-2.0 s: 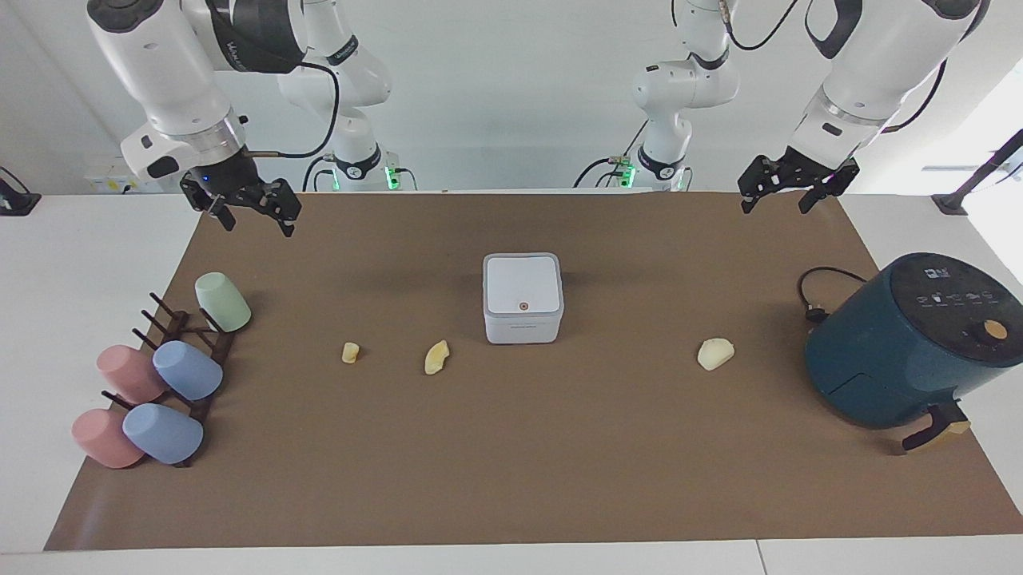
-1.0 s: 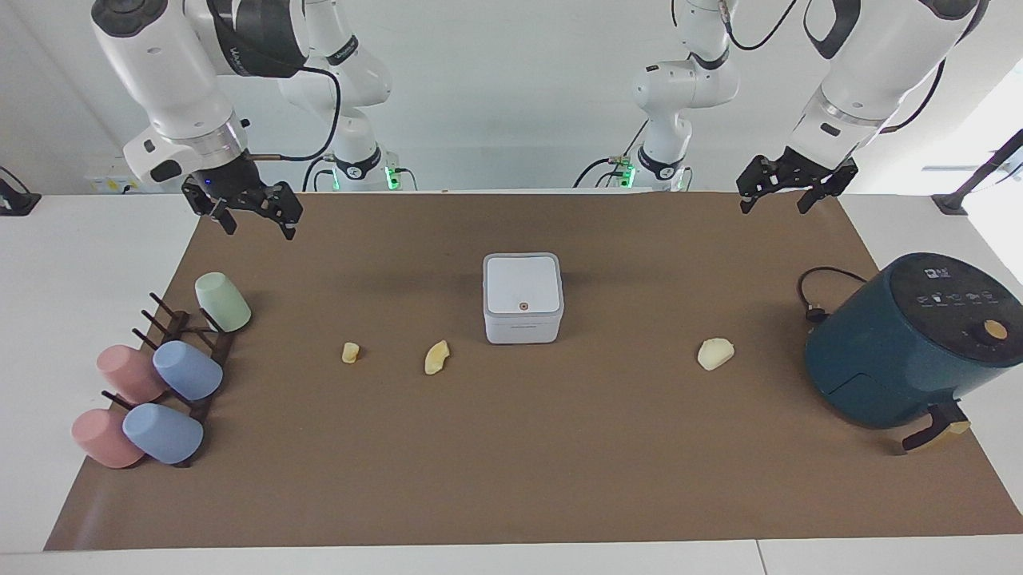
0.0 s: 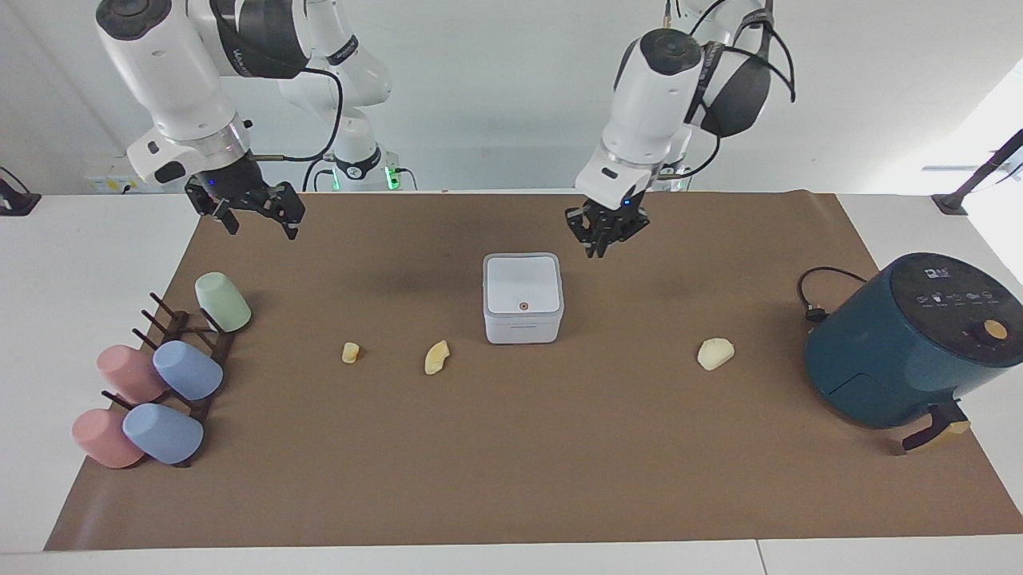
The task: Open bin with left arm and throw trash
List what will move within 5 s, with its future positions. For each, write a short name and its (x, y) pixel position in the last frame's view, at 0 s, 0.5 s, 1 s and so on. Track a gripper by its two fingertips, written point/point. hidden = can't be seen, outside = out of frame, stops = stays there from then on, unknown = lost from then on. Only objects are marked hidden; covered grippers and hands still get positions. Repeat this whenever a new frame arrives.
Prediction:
small yellow food scrap: (350, 353) (350, 353) (350, 353) (350, 353) (350, 353) (350, 353) (348, 348) (342, 330) (421, 301) (498, 286) (503, 288)
robot's left gripper: (589, 255)/(600, 255) (524, 285)/(524, 285) (520, 298)/(521, 298) (521, 303)/(521, 303) (522, 305)/(522, 305) (521, 305)/(522, 305) (522, 304)/(523, 304) (554, 276)/(554, 276) (645, 251)/(648, 251) (701, 278)/(745, 284) (701, 326)/(745, 342)
robot's right gripper: (237, 230)/(292, 235) (242, 249)/(296, 253) (270, 308)/(316, 311) (307, 337)/(352, 337) (323, 347)/(365, 346) (347, 356)/(358, 355) (350, 351)/(353, 351) (343, 329)/(345, 329) (430, 299)/(432, 299) (501, 282)/(503, 282) (501, 285)/(505, 286)

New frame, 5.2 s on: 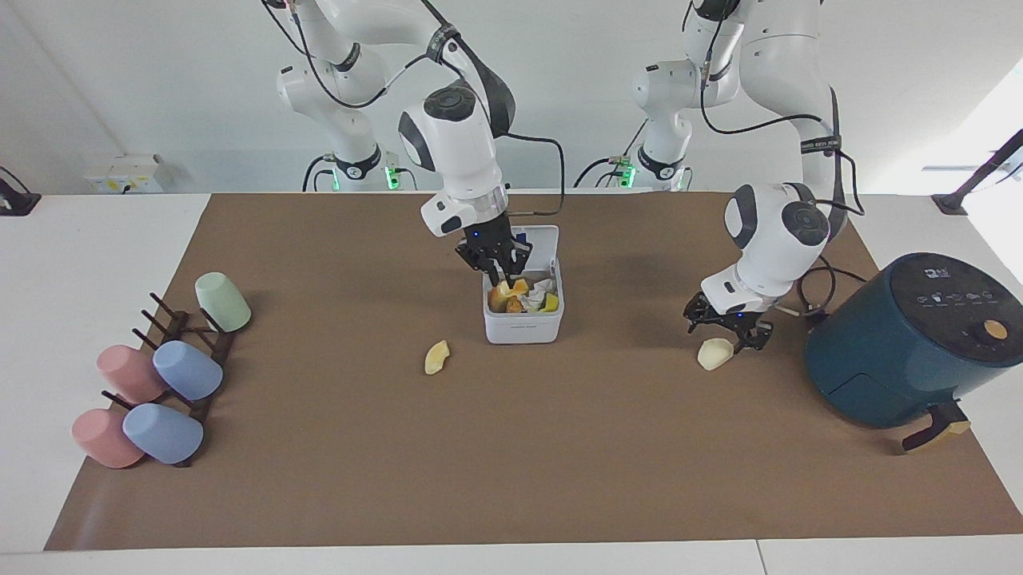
curved yellow food scrap: (436, 356) (436, 356) (436, 356) (436, 356) (436, 356) (436, 356) (436, 356) (429, 355) (418, 344) (432, 299) (503, 280)
pale cream food chunk: (714, 353) (714, 353) (715, 355) (701, 352) (670, 340) (572, 308) (538, 296) (533, 294) (529, 293) (505, 289) (504, 289)
robot's left gripper: (694, 333)/(737, 352) (692, 344)/(733, 364) (706, 354)/(722, 362) (722, 355)/(729, 358) (680, 339)/(686, 340) (558, 305)/(564, 306) (532, 294)/(538, 295) (525, 286)/(543, 291) (514, 280)/(558, 290) (561, 293)/(607, 298) (725, 278)/(775, 280)
robot's right gripper: (497, 285)/(511, 286) (481, 278)/(525, 283) (481, 278)/(525, 283) (481, 279)/(525, 283) (434, 314)/(481, 314) (422, 369)/(466, 366) (411, 372)/(454, 366) (425, 370)/(442, 367) (412, 355)/(417, 354) (429, 303)/(433, 303) (510, 280)/(513, 280)

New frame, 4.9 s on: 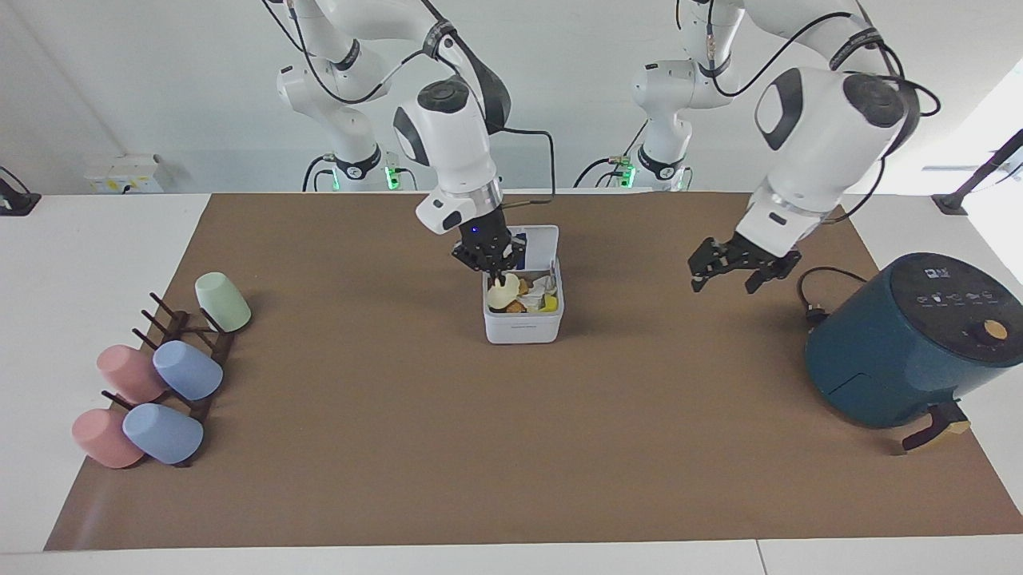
curved yellow food scrap: (499, 278) (524, 293) (535, 305) stops
robot's left gripper: (701, 288)/(751, 289) (753, 213)/(805, 214) (746, 209)/(799, 210) (752, 202)/(806, 204) (747, 205)/(801, 206) (746, 206)/(800, 207) (746, 206)/(800, 207) (748, 207)/(802, 207) (744, 207)/(798, 207) stops
robot's right gripper: (500, 283)/(504, 283) (503, 282)/(519, 281) (487, 278)/(533, 276) (425, 308)/(472, 306) (358, 314)/(406, 316) (286, 279)/(338, 281) (249, 221)/(304, 224) (238, 208)/(293, 213) stops

